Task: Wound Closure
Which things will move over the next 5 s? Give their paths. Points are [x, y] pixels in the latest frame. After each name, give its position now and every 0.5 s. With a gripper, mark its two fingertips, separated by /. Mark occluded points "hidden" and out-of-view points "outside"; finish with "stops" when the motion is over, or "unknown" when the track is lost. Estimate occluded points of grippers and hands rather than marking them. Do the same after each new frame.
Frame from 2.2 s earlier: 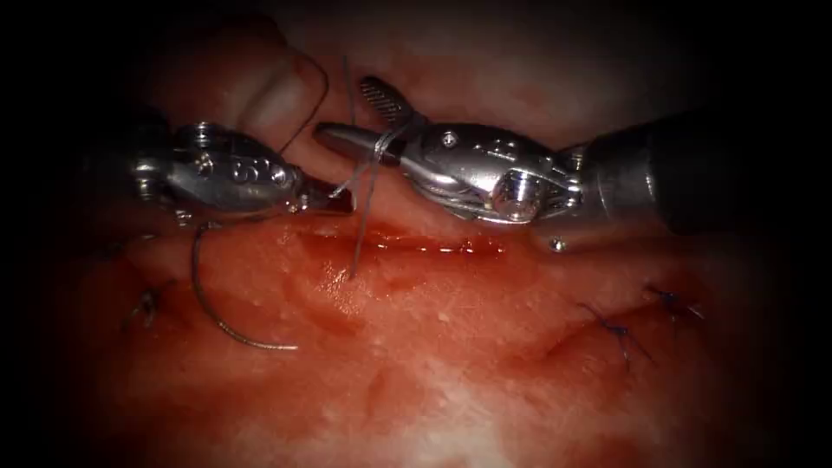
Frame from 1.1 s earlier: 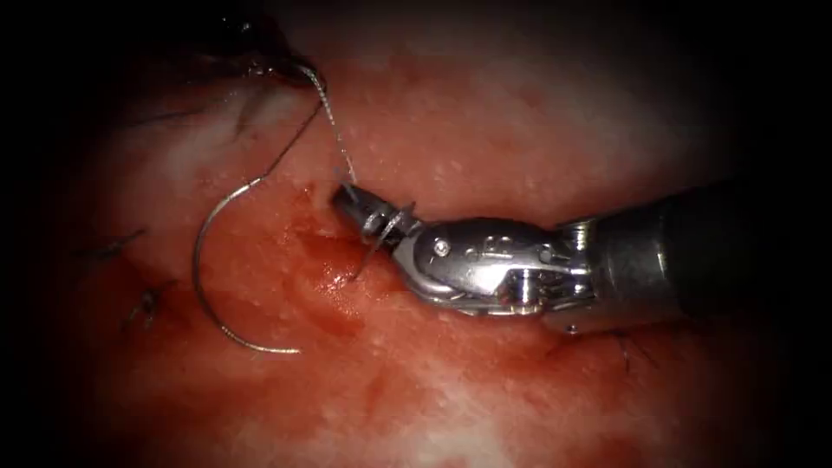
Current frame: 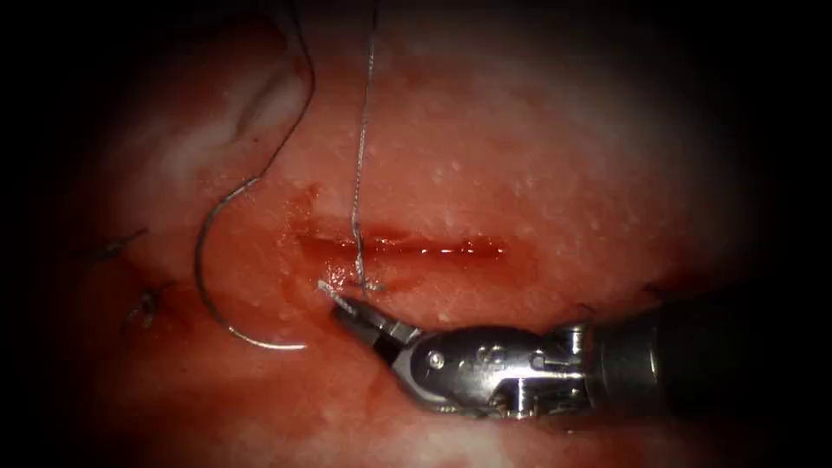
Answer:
curved suture needle: [227, 272] [269, 231] [272, 227] stops
gray braided suture thread: [338, 146] [344, 153] [342, 163] [343, 173] [356, 168] [341, 170] [333, 179] [334, 182] [328, 184] [326, 191] [331, 213]
left gripper: outside outside outside outside [285, 21]/[282, 32] [265, 104]/[263, 116] [281, 181]/[279, 192] [315, 205]/[314, 215] [321, 208]/[319, 218] [321, 212]/[320, 222] [310, 225]/[308, 235]
right gripper: [339, 300]/[333, 311] [333, 330]/[326, 341] [317, 353]/[309, 365] [311, 364]/[299, 395] [347, 325]/[319, 414] [352, 235]/[340, 278] [322, 150]/[320, 160] [298, 131]/[298, 141] [299, 211]/[304, 221] [305, 273]/[333, 299] [315, 314]/[378, 367]

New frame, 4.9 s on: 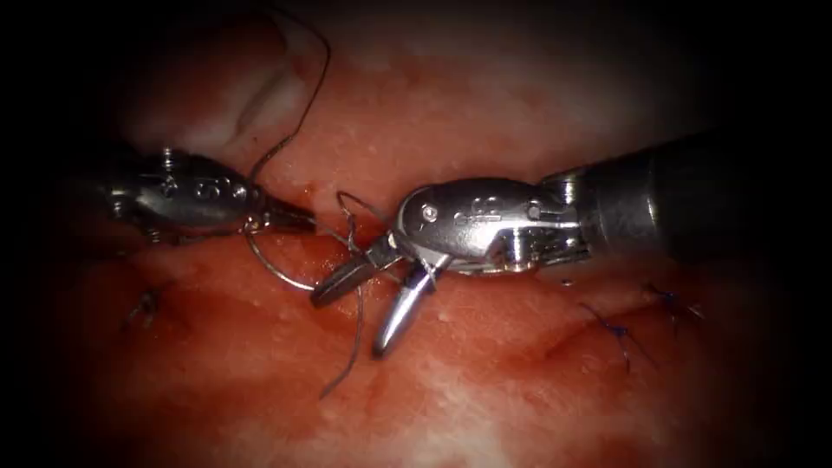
curved suture needle: [273, 222] [269, 225] [234, 243] [228, 318] [224, 397] [221, 450] hidden hidden hidden [222, 422] [237, 402]
gray braided suture thread: [328, 203] [340, 239] [314, 254] [310, 265] [307, 276] [304, 285] [301, 291] [298, 285] [287, 261] [285, 229] [296, 199]
left gripper: [316, 217]/[315, 227] [295, 245]/[291, 256] [273, 259]/[268, 270] outside outside outside outside outside outside [213, 304]/[213, 319] [261, 211]/[261, 227]
right gripper: [315, 300]/[378, 355] [316, 353]/[378, 400] [338, 360]/[350, 370] [346, 283]/[355, 290] [354, 200]/[361, 207] [360, 143]/[367, 151] [365, 139]/[371, 147] [373, 128]/[381, 142] [402, 145]/[410, 197] [381, 160]/[386, 229] [338, 163]/[337, 217]

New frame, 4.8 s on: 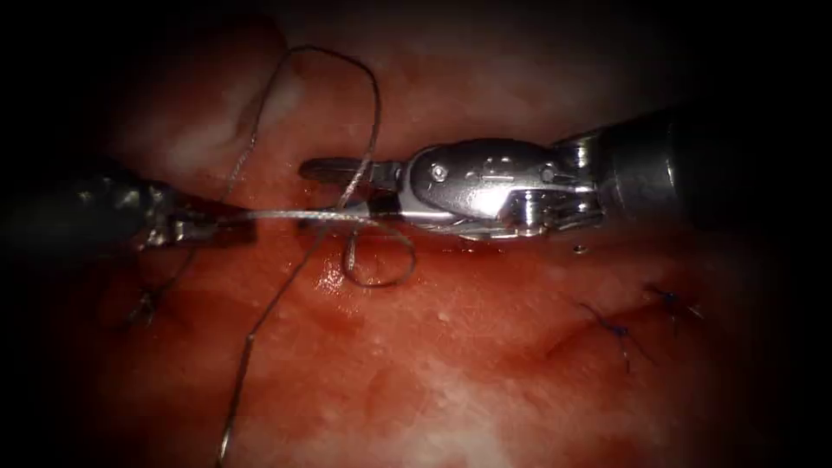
curved suture needle: [237, 402] [239, 402] [242, 402] [244, 402] hidden hidden hidden [529, 448] stops
gray braided suture thread: [296, 198] [296, 203] [296, 191] [296, 179] [289, 211] [331, 245] [358, 263] stops
left gripper: [256, 220]/[256, 235] [272, 194]/[272, 211] [279, 135]/[278, 153] [286, 77]/[285, 95] [270, 65]/[269, 81] [255, 101]/[253, 118] [226, 151]/[225, 168] [205, 179]/[204, 197] [248, 169]/[247, 185] [291, 159]/[290, 173] [324, 162]/[322, 175]
right gripper: [300, 169]/[299, 221] [415, 152]/[412, 208] [348, 220]/[346, 262] [282, 289]/[281, 316] outside [616, 334]/[641, 438] outside outside outside outside [329, 175]/[322, 188]

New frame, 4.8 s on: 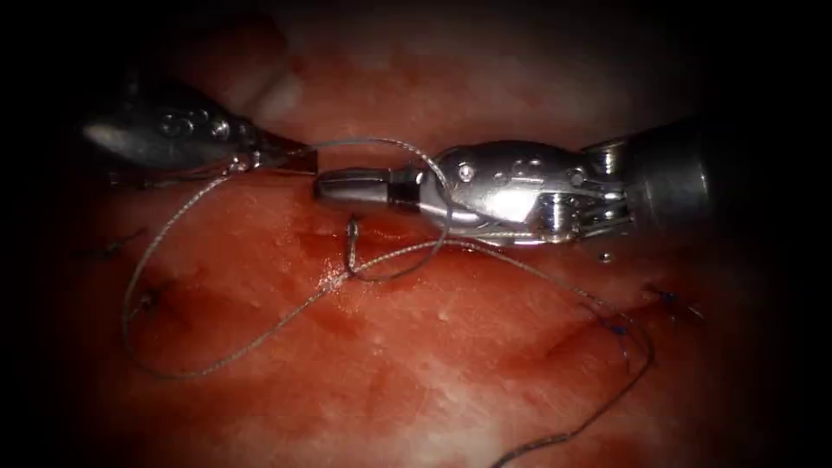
gray braided suture thread: [354, 265] [352, 269] [350, 272] [348, 276] [348, 276] [348, 276] [348, 272] [348, 269] [344, 257] [337, 237] [345, 229]
left gripper: [317, 153]/[316, 166] [333, 175]/[331, 188] [349, 197]/[347, 209] [365, 218]/[363, 230] [365, 224]/[362, 236] [364, 230]/[361, 242] [350, 223]/[348, 234] [336, 215]/[334, 226] [321, 144]/[318, 154] [311, 48]/[306, 58] outside
right gripper: [316, 182]/[315, 194] [349, 164]/[333, 180] [382, 146]/[352, 167] [415, 127]/[370, 153] [404, 153]/[367, 173] [394, 178]/[363, 192] [383, 176]/[361, 189] [372, 175]/[359, 186] [359, 205]/[351, 217] [353, 249]/[349, 260] [341, 273]/[341, 284]

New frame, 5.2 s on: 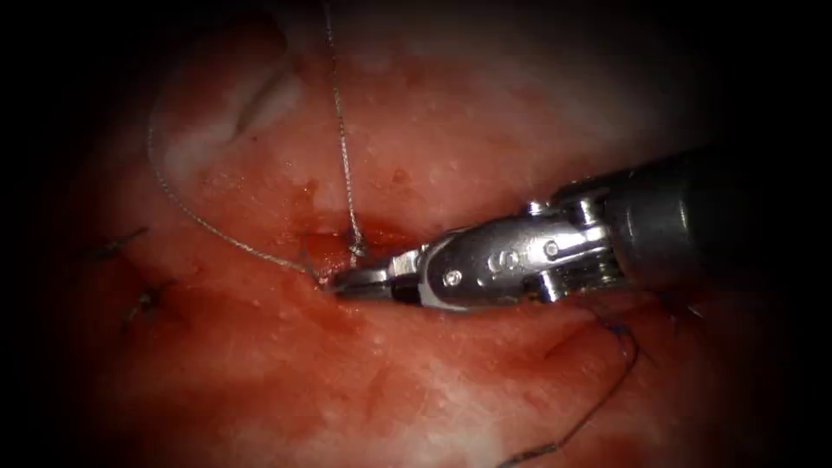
gray braided suture thread: [351, 229] [364, 234] [369, 229] [374, 229] [369, 229] [364, 229] [365, 232] [370, 238] [376, 246] stops
right gripper: [334, 279]/[334, 291] [313, 317]/[316, 330] [326, 311]/[328, 322] [330, 326]/[333, 338] [317, 342]/[318, 355] [307, 357]/[307, 370] [327, 345]/[325, 376] [402, 252]/[389, 347] [419, 162]/[392, 228] [369, 135]/[338, 194] [319, 137]/[288, 196]

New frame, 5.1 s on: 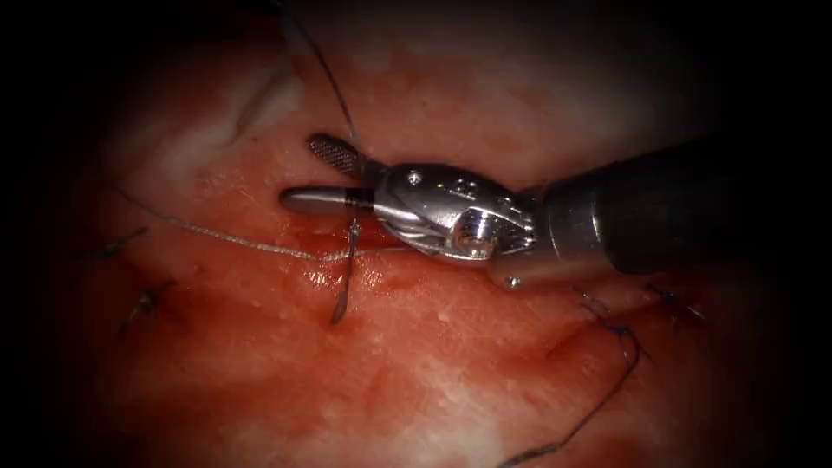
gray braided suture thread: [377, 247] [381, 244] [396, 241] [395, 271] [390, 288] [363, 306] [359, 306] [358, 306] stops
left gripper: [283, 3]/[277, 9] [287, 13]/[282, 22] outside [282, 8]/[255, 95] [229, 91]/[218, 264] [251, 299]/[202, 463] outside [330, 222]/[320, 450] [354, 240]/[352, 399] [361, 253]/[368, 343] [364, 268]/[369, 338]
right gripper: [309, 138]/[279, 198] [294, 160]/[271, 207] [336, 180]/[329, 202] [492, 165]/[466, 234] [529, 193]/[505, 263] [497, 209]/[474, 280] [482, 216]/[460, 287] [473, 218]/[450, 289] stops

